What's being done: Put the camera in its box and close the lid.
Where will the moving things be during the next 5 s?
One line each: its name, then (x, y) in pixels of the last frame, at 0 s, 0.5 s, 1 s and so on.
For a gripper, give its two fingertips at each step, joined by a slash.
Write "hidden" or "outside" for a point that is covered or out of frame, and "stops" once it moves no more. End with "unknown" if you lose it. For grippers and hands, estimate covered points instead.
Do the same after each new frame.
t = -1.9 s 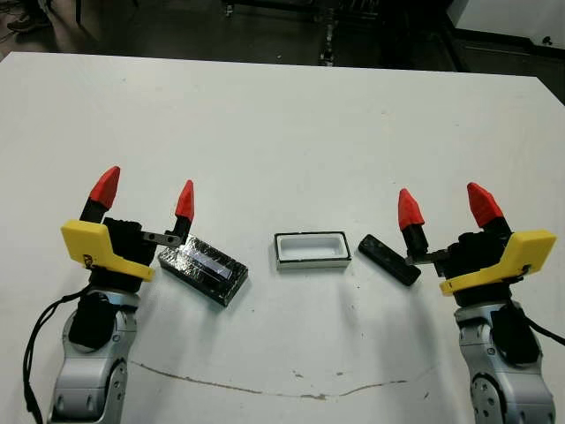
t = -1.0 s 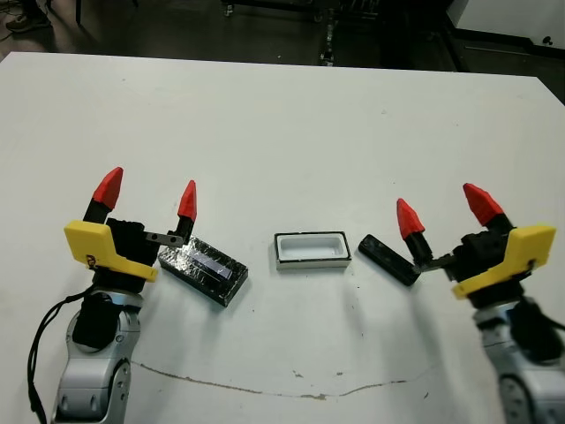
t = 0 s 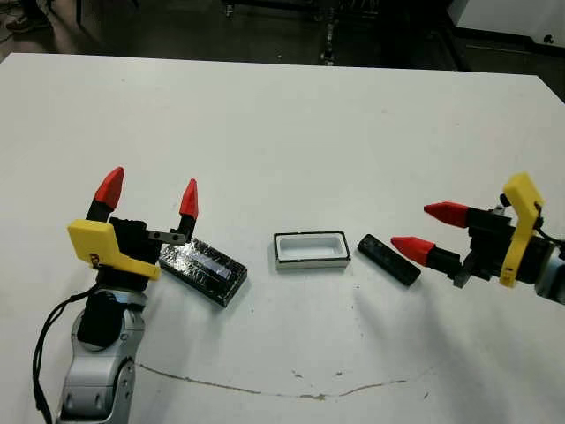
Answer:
right gripper: (391, 239)/(424, 208) (380, 248)/(419, 207) (373, 250)/(412, 201) (377, 255)/(415, 209) (379, 261)/(412, 217) (381, 268)/(414, 226) (383, 272)/(414, 233) (385, 273)/(413, 238) (387, 273)/(411, 242) (390, 269)/(405, 248) (391, 264)/(401, 246)

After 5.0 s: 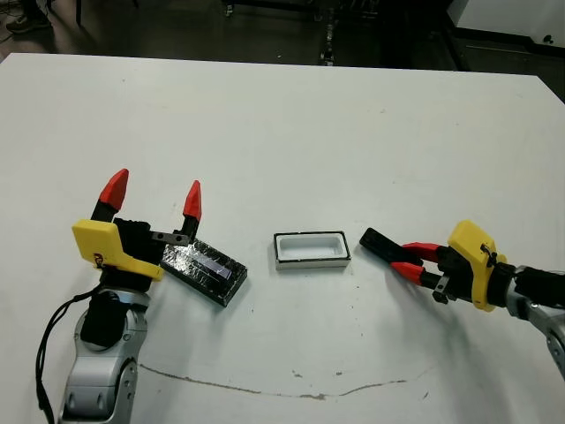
slim black camera: (391, 252) (395, 238) (371, 230) (347, 221) (323, 213) (318, 229) (313, 242) (312, 243) stops
right gripper: (391, 264)/(401, 246) (395, 250)/(404, 236) (374, 241)/(379, 225) (354, 231)/(354, 213) (334, 222)/(329, 202) (327, 236)/(323, 217) (323, 248)/(317, 231) (320, 250)/(315, 231) (320, 252)/(315, 233) (320, 255)/(315, 235) (320, 269)/(306, 236)

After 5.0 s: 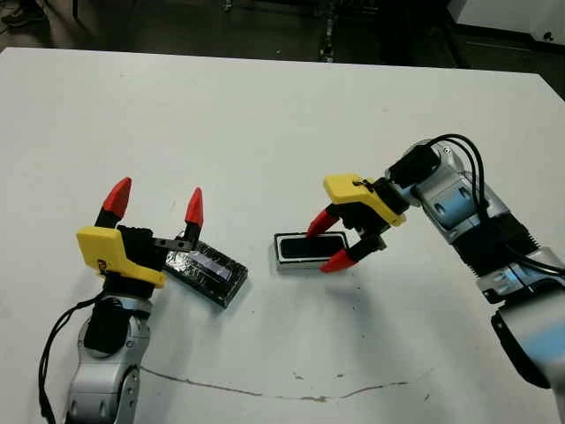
left gripper: (130, 178)/(199, 187) (129, 178)/(199, 187) (129, 178)/(199, 187) (127, 169)/(198, 183) (133, 143)/(195, 179) (182, 131)/(183, 204) (203, 180)/(166, 247) (214, 222)/(173, 281) (223, 232)/(180, 286) (230, 240)/(185, 292) (224, 243)/(180, 293)
right gripper: (320, 269)/(306, 236) (332, 226)/(337, 187) (345, 183)/(368, 139) (395, 179)/(424, 165) (421, 195)/(429, 192) (427, 201)/(432, 198) (431, 205)/(436, 202) (430, 209)/(434, 206) stops

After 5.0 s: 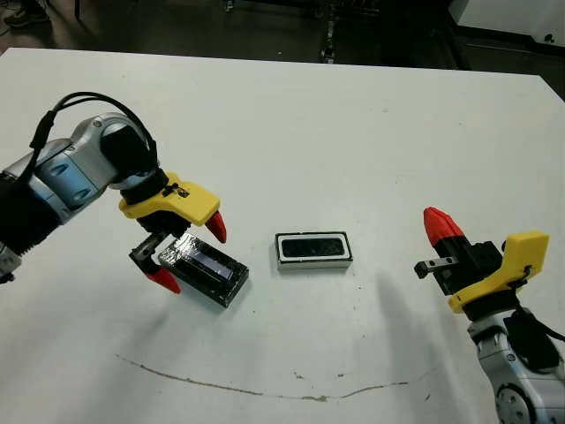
glossy black box lid: (203, 269) (203, 269) (204, 267) (205, 265) (205, 263) (200, 261) (210, 224) (226, 216) (240, 221) (250, 230) (265, 237)
left gripper: (224, 243)/(180, 293) (228, 243)/(186, 293) (225, 244)/(189, 290) (221, 245)/(192, 286) (217, 246)/(194, 283) (210, 242)/(194, 282) (213, 207)/(215, 244) (221, 201)/(236, 234) (232, 205)/(251, 237) (243, 213)/(260, 245) (259, 220)/(275, 254)
right gripper: (426, 209)/(430, 207) (425, 210)/(429, 208) (423, 211)/(428, 209) (422, 213)/(427, 210) (421, 214)/(426, 211) (419, 214)/(423, 212) (416, 215)/(421, 212) (415, 215)/(420, 213) stops

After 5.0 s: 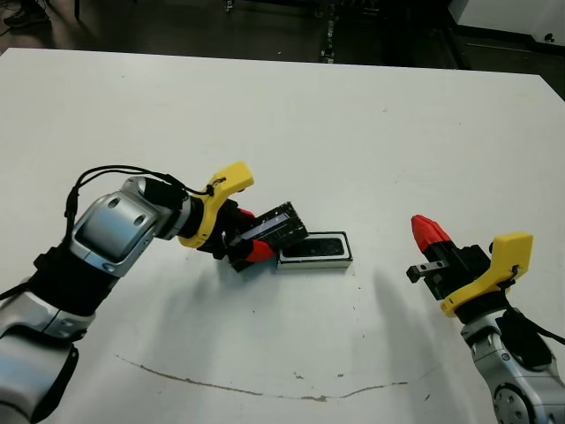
glossy black box lid: (265, 237) (275, 239) (281, 241) (286, 243) (292, 243) (299, 244) (305, 244) (310, 245) (315, 247) stops
left gripper: (259, 220)/(275, 254) (268, 222)/(285, 257) (274, 224)/(290, 259) (280, 226)/(295, 261) (286, 225)/(301, 261) (294, 225)/(308, 262) (301, 225)/(315, 262) (307, 226)/(320, 264) (313, 228)/(322, 267) (316, 228)/(325, 268) (318, 229)/(329, 268)

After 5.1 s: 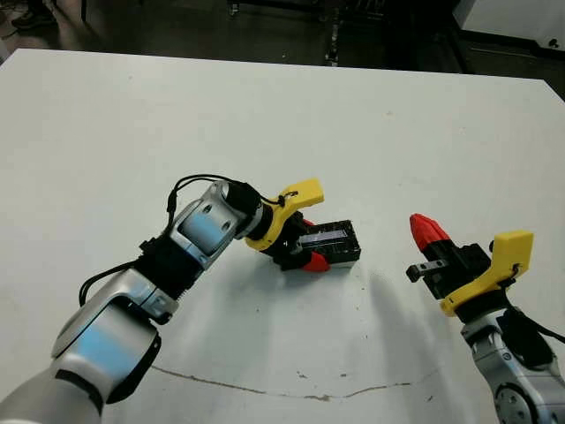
left gripper: (319, 229)/(330, 268) (322, 229)/(329, 271) (332, 226)/(332, 283) (327, 225)/(326, 281) (299, 214)/(296, 270) (257, 193)/(262, 247) (258, 172)/(272, 218) (287, 177)/(305, 205) (310, 198)/(325, 212) (317, 217)/(325, 225) (322, 232)/(325, 236)

